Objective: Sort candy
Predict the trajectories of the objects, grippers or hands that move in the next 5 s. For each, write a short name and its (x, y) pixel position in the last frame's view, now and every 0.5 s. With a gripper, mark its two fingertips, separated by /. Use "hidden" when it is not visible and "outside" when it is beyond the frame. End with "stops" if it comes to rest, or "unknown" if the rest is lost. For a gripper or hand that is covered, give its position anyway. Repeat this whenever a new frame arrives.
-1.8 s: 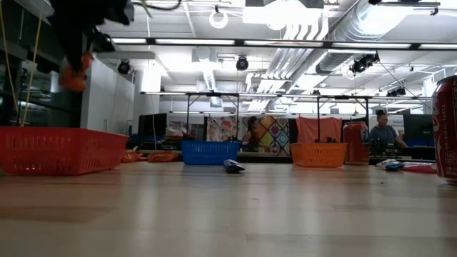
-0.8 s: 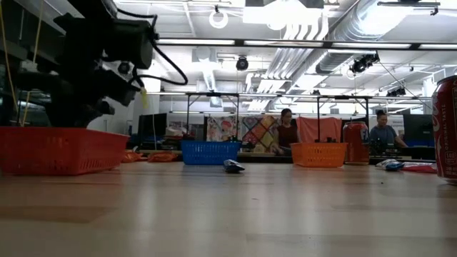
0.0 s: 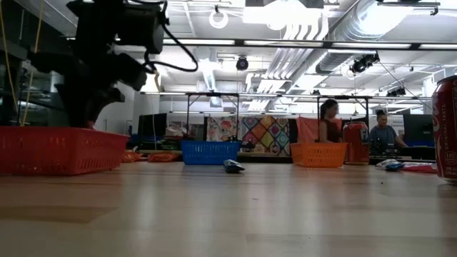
orange candy packet: (129, 156) (129, 156) (129, 156) (129, 156) (129, 156) (129, 156) (129, 156) (129, 156) (112, 126) (91, 88) (69, 88)
robot's left gripper: (82, 135)/(78, 134) (89, 102)/(77, 95) (161, 47)/(162, 31) (194, 32)/(194, 13) (205, 32)/(208, 13) (153, 105)/(166, 100) (126, 138)/(138, 141) (121, 151)/(133, 156) (133, 138)/(134, 138) (131, 75)/(131, 75) (67, 80)/(67, 80)
robot's right gripper: outside outside outside/(374, 5) (306, 19)/(327, 32) (287, 87)/(300, 92) (256, 76)/(265, 90) (250, 40)/(259, 54) (253, 39)/(262, 52) (254, 35)/(262, 48) (269, 5)/(275, 20) (274, 6)/(280, 20)

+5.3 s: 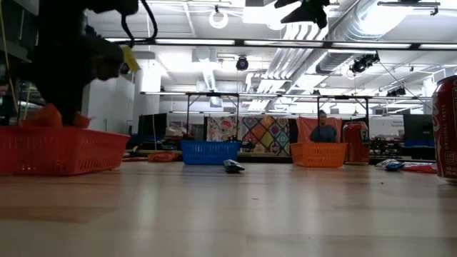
orange candy packet: (56, 121) (44, 138) hidden hidden hidden hidden hidden hidden hidden hidden hidden
robot's left gripper: (61, 125)/(61, 125) (51, 141)/(53, 141) (68, 98)/(83, 92) (176, 38)/(183, 25) (173, 47)/(180, 37) (170, 49)/(178, 40) (170, 49)/(178, 41) (171, 49)/(178, 41) (171, 49)/(178, 41) (172, 47)/(178, 39) (187, 22)/(190, 8)
robot's right gripper: (275, 8)/(280, 22) (275, 8)/(281, 23) (272, 1)/(277, 16) outside outside/(286, 13) outside outside outside outside (403, 5)/(403, 7) (229, 14)/(229, 15)

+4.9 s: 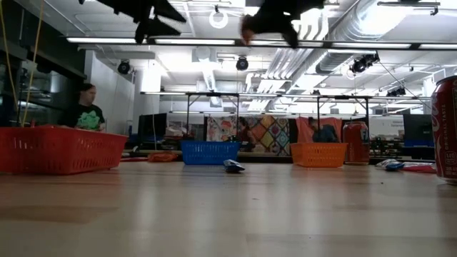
orange candy packet: (247, 30) (219, 9) (215, 7) (204, 9) (180, 23) (156, 37) (116, 77) (83, 116) hidden hidden hidden
robot's left gripper: (181, 33)/(186, 22) (215, 4)/outside outside outside outside (194, 11)/(194, 10) (124, 84)/(124, 84) (95, 131)/(95, 131) (95, 128)/(105, 122) (136, 63)/(148, 54) (157, 110)/(168, 108)
robot's right gripper: (240, 27)/(241, 28) (212, 0)/(212, 1) (214, 5)/(214, 6) outside (211, 0)/(211, 2) (243, 20)/(249, 24) (274, 50)/(280, 53) (275, 51)/(281, 53) (283, 56)/(288, 58) (303, 69)/(312, 71) (296, 67)/(306, 71)

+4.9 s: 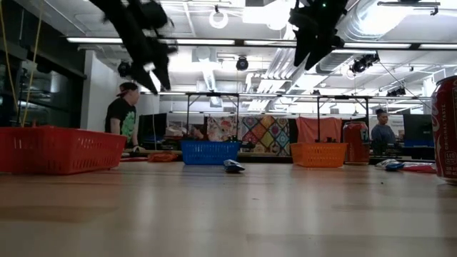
orange candy packet: (162, 157) (162, 157) (161, 157) (162, 107) (114, 81) (79, 112) (74, 131) stops
robot's left gripper: (157, 95)/(168, 91) (159, 146)/(169, 147) (160, 154)/(163, 155) (169, 116)/(170, 116) (107, 53)/(107, 53) (84, 112)/(84, 112) (79, 139)/(79, 139) (79, 117)/(88, 112) (125, 64)/(138, 49) (142, 90)/(154, 87) (93, 147)/(112, 148)
robot's right gripper: (296, 67)/(306, 71) (295, 66)/(306, 71) (293, 65)/(304, 70) (291, 64)/(302, 69) (291, 64)/(302, 69) (290, 63)/(300, 68) (289, 63)/(300, 68) stops

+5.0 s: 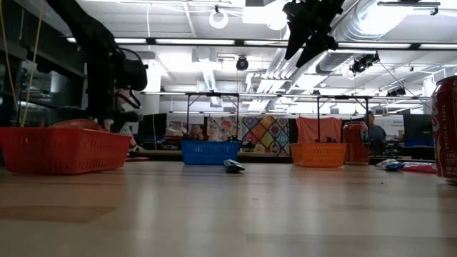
blue and silver candy packet: hidden hidden hidden (124, 104) (146, 64) (192, 24) (204, 71) (204, 141) hidden hidden hidden
robot's left gripper: (93, 147)/(112, 148) (93, 157)/(111, 157) (103, 160)/(107, 160) (128, 106)/(128, 106) (147, 66)/(147, 66) (195, 26)/(195, 25) (217, 58)/(217, 58) (207, 139)/(207, 139) (207, 151)/(210, 151) (201, 127)/(212, 124) (161, 104)/(174, 103)
robot's right gripper: (287, 60)/(297, 68) (287, 61)/(297, 67) (287, 61)/(297, 67) (288, 61)/(297, 68) (288, 61)/(297, 67) outside/(244, 7) outside/(243, 1) outside outside outside outside

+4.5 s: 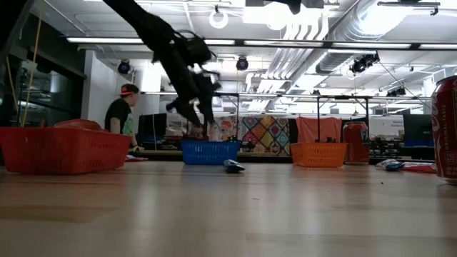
flat red candy packet: (133, 159) (133, 159) (133, 159) (133, 159) (135, 159) (145, 161) (157, 163) stops
blue and silver candy packet: (124, 157) (124, 157) (124, 157) (124, 157) (125, 157) (131, 157) (141, 159) stops
robot's left gripper: (201, 127)/(212, 124) (161, 104)/(174, 103) (120, 141)/(134, 145) (121, 151)/(122, 151) (118, 154)/(118, 154) (130, 167)/(130, 167) (147, 161)/(147, 161) (136, 134)/(136, 134) (134, 155)/(134, 155) (129, 154)/(129, 154) (134, 160)/(134, 160)
robot's right gripper: outside outside outside outside outside outside/(259, 2) outside/(259, 3) outside/(261, 7) outside/(261, 7) outside/(264, 14) (261, 0)/(265, 16)

